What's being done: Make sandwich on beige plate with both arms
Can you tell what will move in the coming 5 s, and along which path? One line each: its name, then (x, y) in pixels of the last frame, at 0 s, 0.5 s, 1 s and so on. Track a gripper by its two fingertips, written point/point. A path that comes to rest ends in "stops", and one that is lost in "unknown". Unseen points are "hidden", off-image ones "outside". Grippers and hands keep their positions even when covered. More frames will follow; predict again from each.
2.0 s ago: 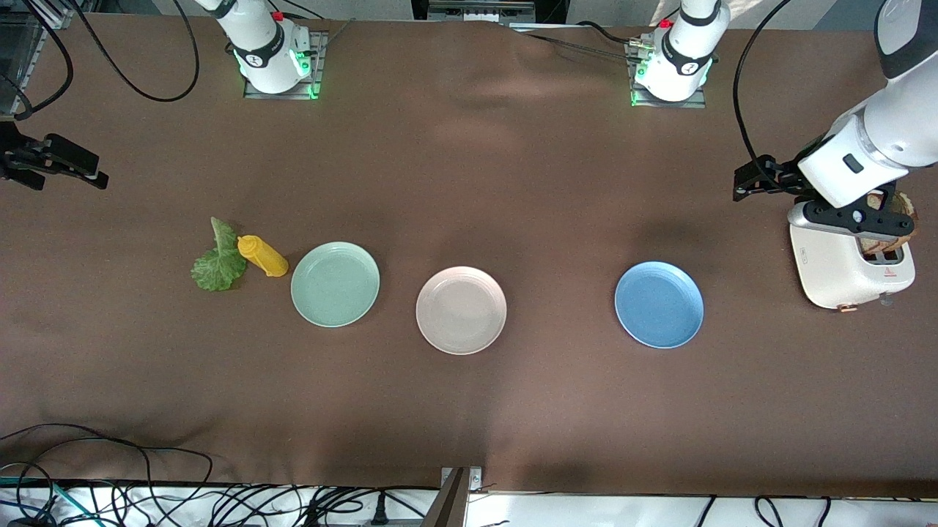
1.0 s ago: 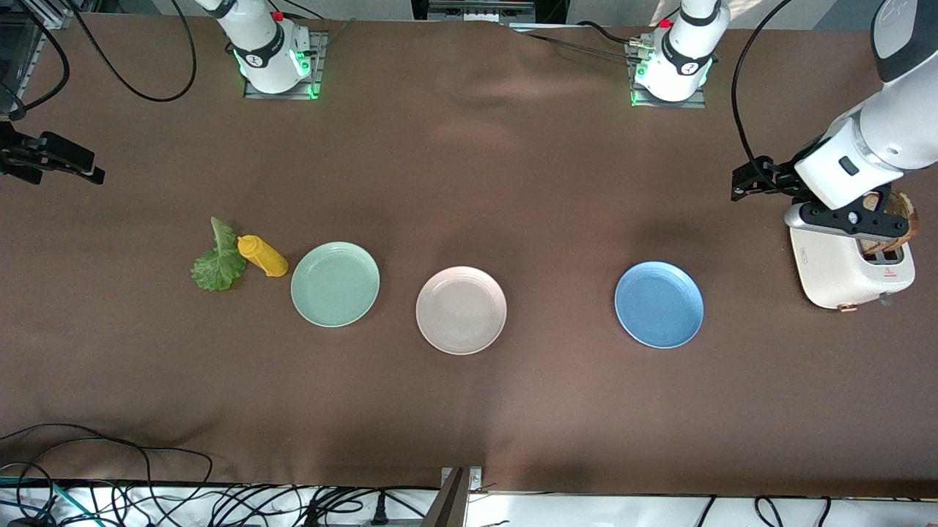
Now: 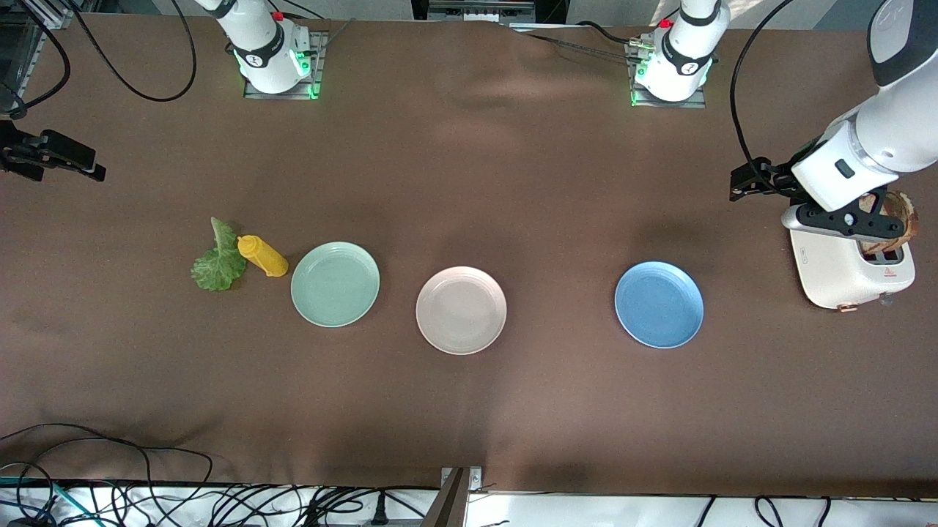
robot's left gripper: (733, 195)/(788, 204) (733, 195)/(788, 204) (733, 194)/(789, 204) (735, 192)/(791, 201) (736, 192)/(792, 201) (736, 192)/(791, 201) (735, 192)/(791, 201) (735, 192)/(791, 201) (735, 192)/(790, 201) (736, 192)/(792, 201) (766, 187)/(820, 191)

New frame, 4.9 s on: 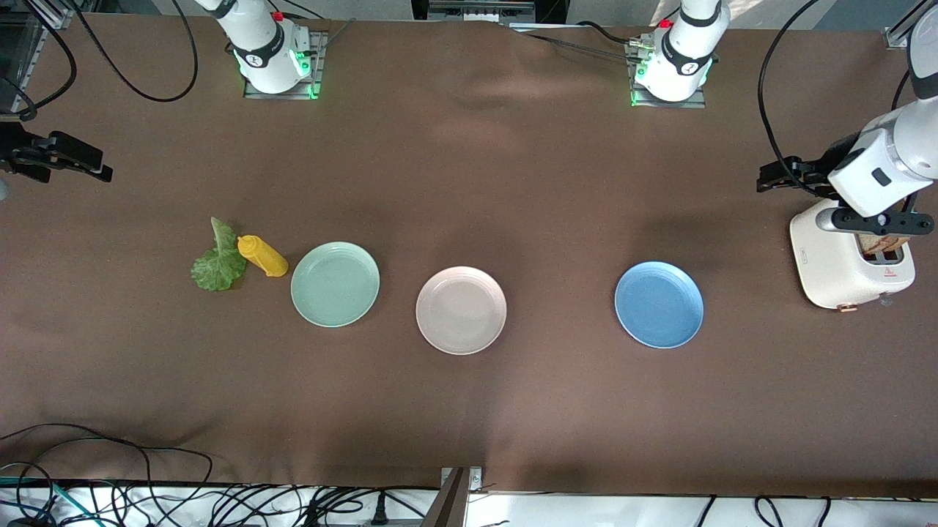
slice of bread: (874, 227) (874, 227) (874, 227) (874, 227) (874, 227) (874, 227) (874, 227) (874, 227) (876, 222) (871, 216) (782, 239)
robot's left gripper: (759, 186)/(813, 190) (805, 194)/(862, 198) (865, 197)/(916, 202) (861, 203)/(909, 208) (866, 209)/(903, 213) (864, 214)/(900, 218) (864, 216)/(896, 220) (879, 218)/(885, 219) (891, 212)/(896, 213) (899, 200)/(903, 201) (812, 223)/(815, 224)
robot's right gripper: (50, 177)/(107, 176) (50, 177)/(107, 176) (54, 177)/(111, 176) (55, 178)/(112, 177) (57, 179)/(113, 178) (60, 179)/(117, 178) (67, 180)/(124, 177) (65, 180)/(122, 178) (64, 180)/(121, 178) (64, 180)/(121, 179) (67, 188)/(123, 186)

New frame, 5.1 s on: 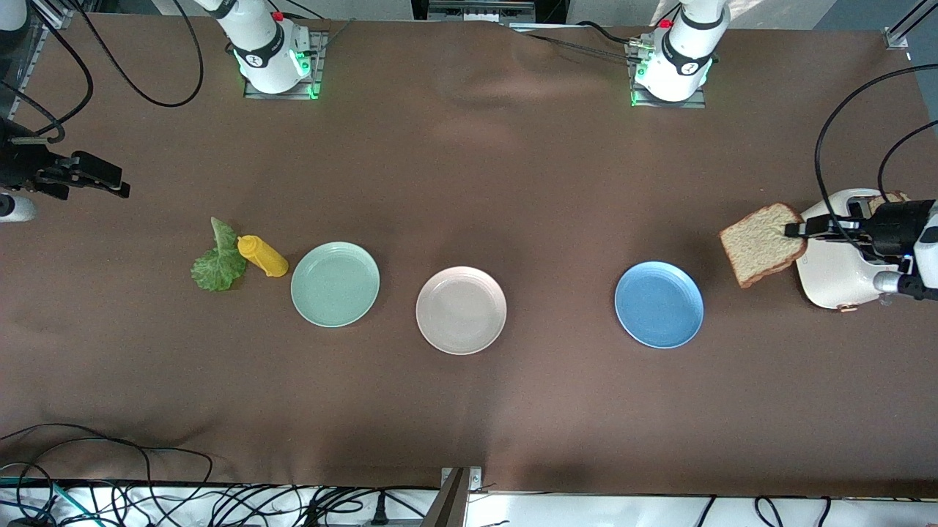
slice of bread: (762, 244) (660, 271) (569, 303) (517, 308) (464, 313) (460, 313) (459, 312) (474, 313) stops
robot's left gripper: (790, 229)/(793, 230) (679, 259)/(682, 259) (585, 292)/(587, 292) (518, 303)/(521, 303) (472, 301)/(474, 300) (458, 294)/(461, 294) (461, 299)/(468, 297) (483, 320)/(504, 311) (513, 327)/(535, 316) (607, 309)/(636, 304) (696, 280)/(734, 278)
robot's right gripper: (68, 193)/(124, 191) (77, 213)/(133, 212) (76, 215)/(132, 214) (73, 219)/(129, 218) (74, 219)/(129, 218) (74, 219)/(129, 218) (74, 219)/(129, 218) (74, 219)/(130, 218) (74, 219)/(130, 218) (76, 220)/(131, 219) (101, 232)/(150, 234)

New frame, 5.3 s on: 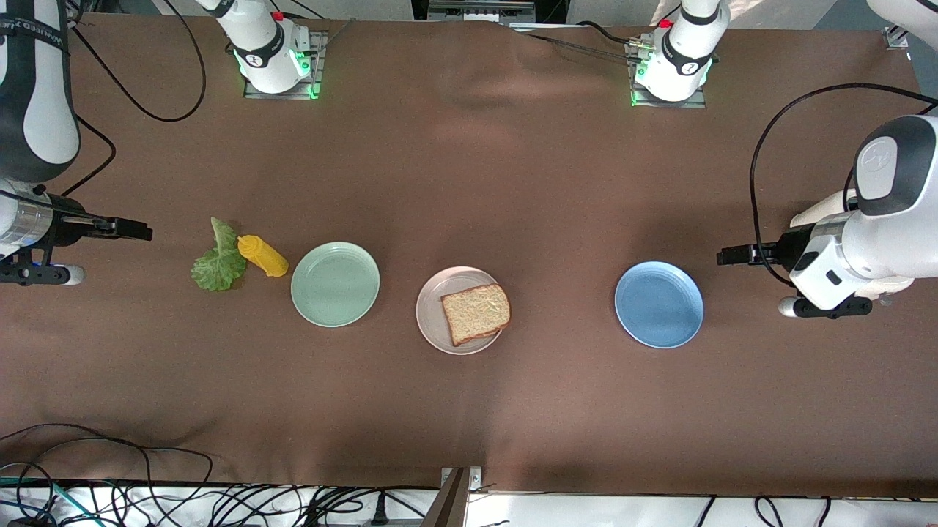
green lettuce leaf: (218, 261) (218, 261) (216, 261) (213, 261) (210, 262) (173, 261) (130, 264) (163, 269) (277, 272) (348, 278) (383, 288)
robot's left gripper: (720, 258)/(764, 258) (746, 228)/(796, 228) (767, 200)/(819, 198) (777, 196)/(829, 194) (785, 196)/(837, 193) (792, 193)/(846, 190) (798, 186)/(853, 180) (802, 183)/(858, 177) stops
robot's right gripper: (100, 232)/(147, 235) (129, 242)/(169, 240) (168, 240)/(205, 236) (207, 244)/(236, 240) (221, 244)/(225, 243) (189, 244)/(192, 244) (133, 242)/(135, 241) (179, 254)/(182, 254) (296, 251)/(299, 251) (368, 262)/(371, 262) (421, 266)/(424, 267)

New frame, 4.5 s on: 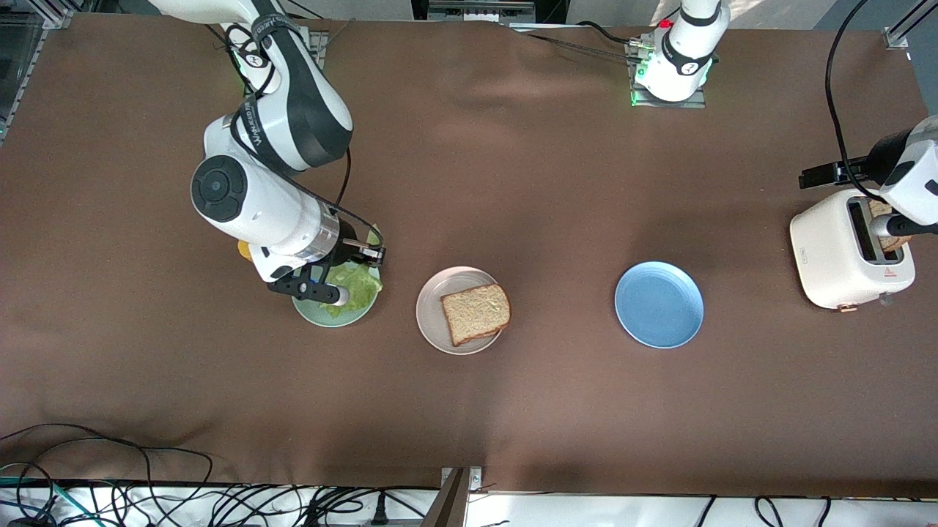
green lettuce leaf: (352, 278) (385, 288) (418, 298) (448, 308) (453, 314) stops
robot's right gripper: (371, 262)/(374, 262) (425, 268)/(427, 268) (456, 299)/(458, 300) (464, 297)/(476, 302) (453, 286)/(486, 299) (403, 274)/(444, 287) (333, 266)/(381, 273) (248, 272)/(299, 262) (189, 277)/(244, 269) stops

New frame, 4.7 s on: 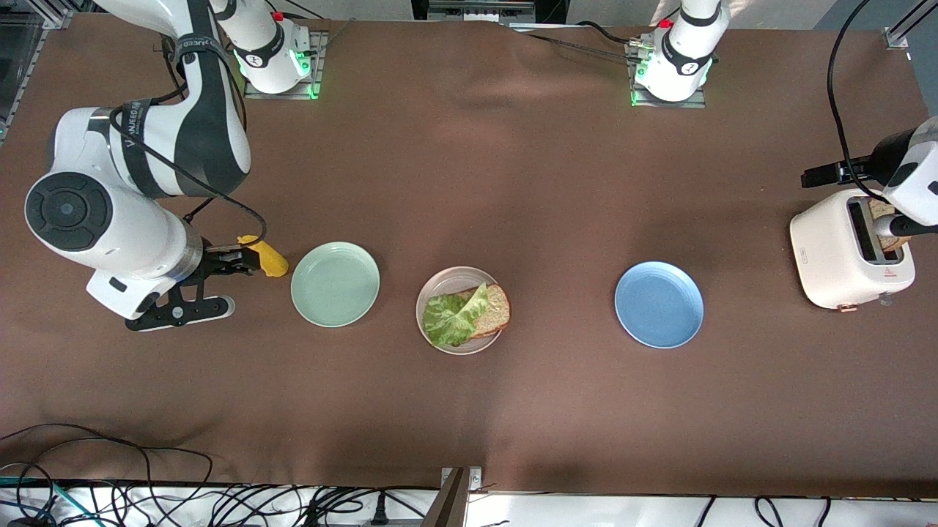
robot's right gripper: (190, 278)/(246, 270) (191, 279)/(246, 271) (176, 280)/(229, 268) (154, 249)/(201, 235) (119, 234)/(160, 213) (141, 244)/(174, 219) (197, 267)/(217, 235) (240, 270)/(252, 233) (260, 272)/(269, 234) (272, 268)/(277, 247) (271, 264)/(272, 259)

